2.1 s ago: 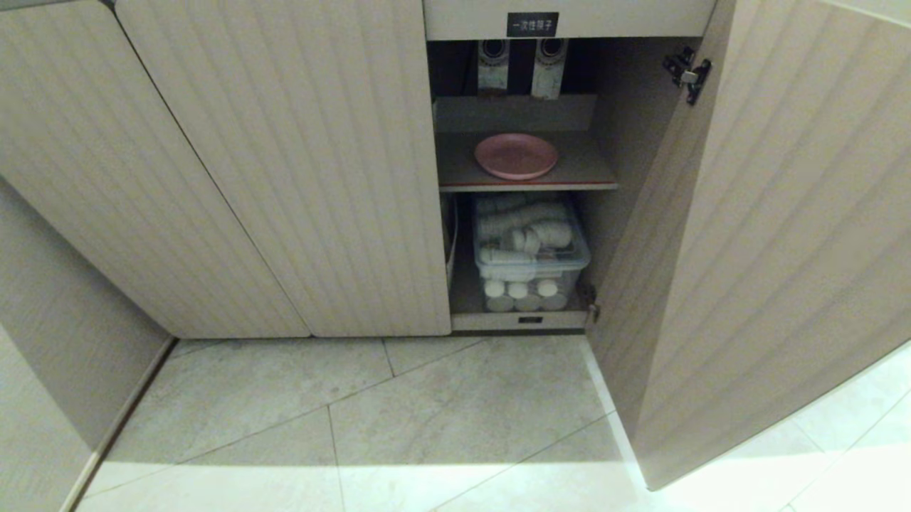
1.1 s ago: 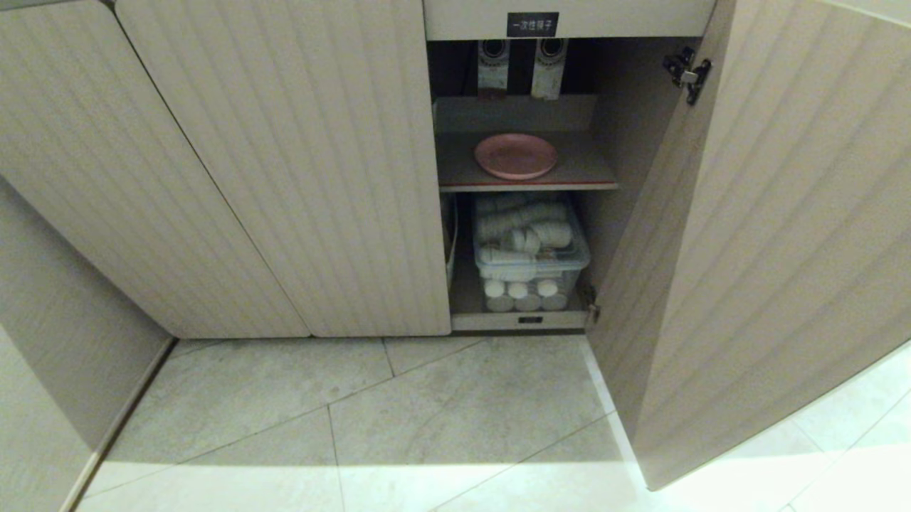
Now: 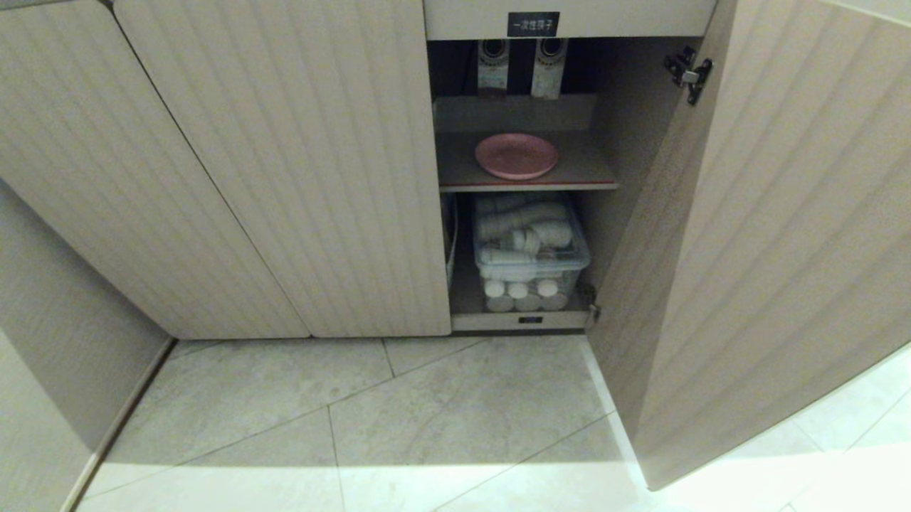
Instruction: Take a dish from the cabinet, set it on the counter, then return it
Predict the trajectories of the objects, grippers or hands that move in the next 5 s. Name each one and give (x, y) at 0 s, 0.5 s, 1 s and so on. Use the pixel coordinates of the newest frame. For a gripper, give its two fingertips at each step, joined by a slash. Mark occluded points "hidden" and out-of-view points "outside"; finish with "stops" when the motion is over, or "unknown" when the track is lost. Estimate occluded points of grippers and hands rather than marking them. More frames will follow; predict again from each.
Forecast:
pink plate: (515, 155) (549, 156) (586, 156) (604, 156) (604, 156) (611, 167) (624, 187) (643, 217) (670, 254) (675, 261) (676, 262)

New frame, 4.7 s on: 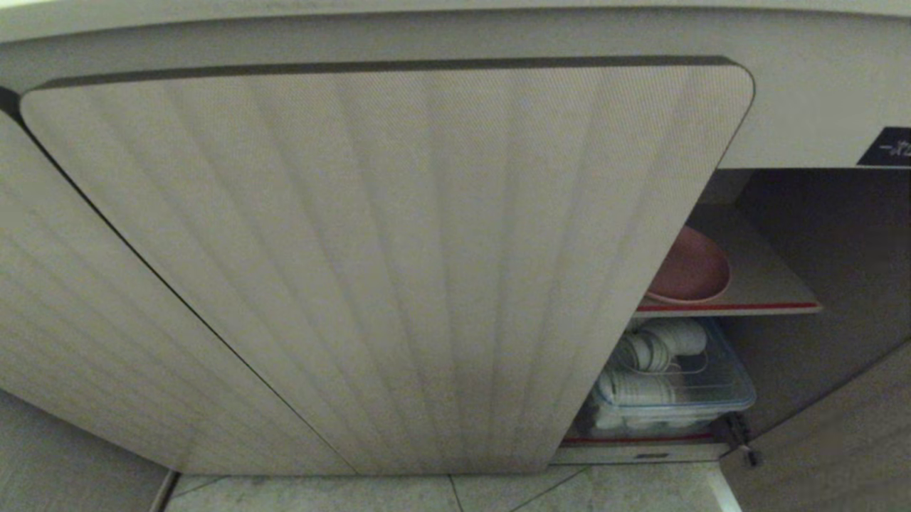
robot's right gripper: outside outside outside outside outside outside (899, 468)/(903, 467) (849, 378)/(852, 377) (795, 329)/(798, 329) (760, 318)/(763, 317) (757, 296)/(760, 295)

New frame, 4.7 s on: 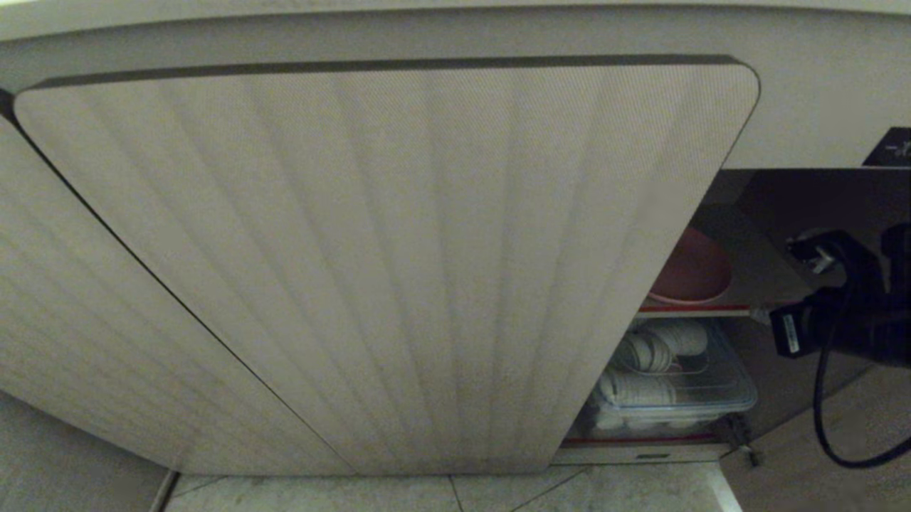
robot's right gripper: (754, 312)/(756, 311) (767, 289)/(769, 288) (775, 289)/(778, 288) (767, 275)/(770, 275) (758, 276)/(761, 276) (750, 274)/(753, 274) (734, 275)/(763, 275) (720, 275)/(775, 274) (714, 274)/(779, 270) stops

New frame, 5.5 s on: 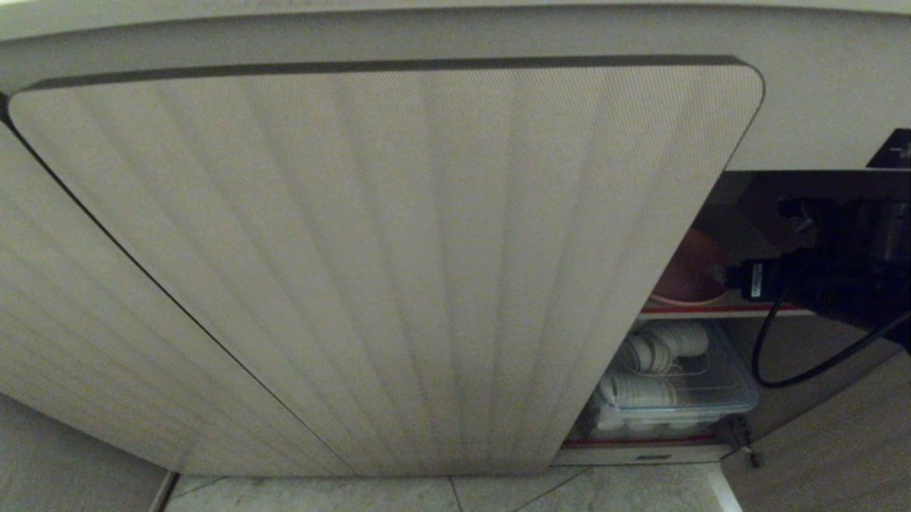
robot's right gripper: (710, 268)/(779, 264) (709, 282)/(777, 278) (706, 287)/(774, 283) (704, 284)/(772, 282) (700, 284)/(766, 284) (692, 279)/(754, 278) (688, 275)/(750, 273) (688, 280)/(749, 276) (688, 281)/(750, 277) (686, 279)/(748, 275) (685, 274)/(746, 271)

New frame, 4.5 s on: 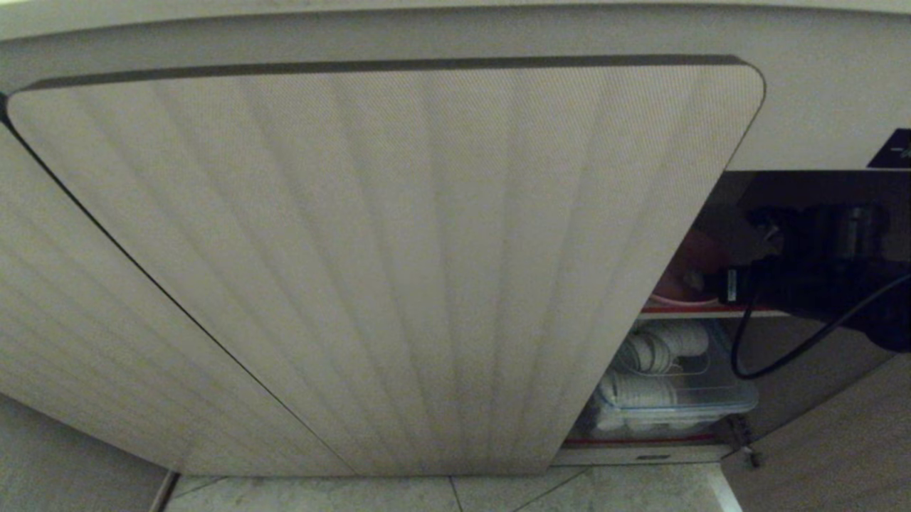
pink plate: (676, 262) (676, 262) (676, 262) (676, 262) (676, 262) (676, 262) (676, 262) (676, 262) (676, 262) (671, 271) (662, 287)
robot's right gripper: (686, 278)/(747, 274) (685, 274)/(746, 271) (684, 279)/(745, 275) (683, 283)/(743, 279) (682, 285)/(742, 282) (681, 284)/(741, 280) (681, 281)/(741, 277) (679, 281)/(738, 278) (678, 282)/(737, 278) (685, 281)/(730, 279) (705, 279)/(710, 279)

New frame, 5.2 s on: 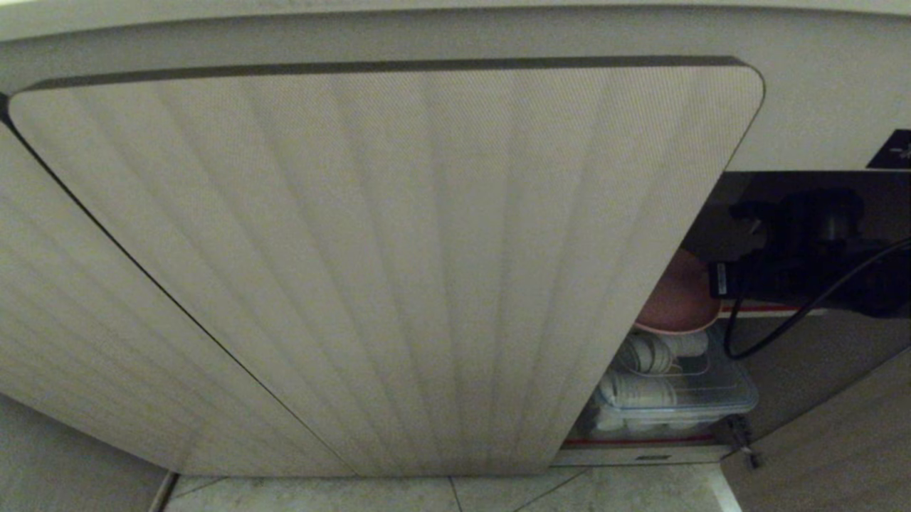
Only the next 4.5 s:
pink plate: (662, 287) (662, 287) (665, 289) (670, 294) (675, 299) (682, 309) (689, 321) (696, 335) (697, 344) (697, 352)
robot's right gripper: (705, 279)/(710, 279) (706, 280)/(711, 280) (709, 285)/(714, 285) (717, 288)/(721, 288) (725, 291)/(729, 291) (736, 303)/(741, 303) (751, 314)/(755, 315) (764, 325)/(768, 325) (769, 335)/(773, 335) (770, 351)/(775, 351)

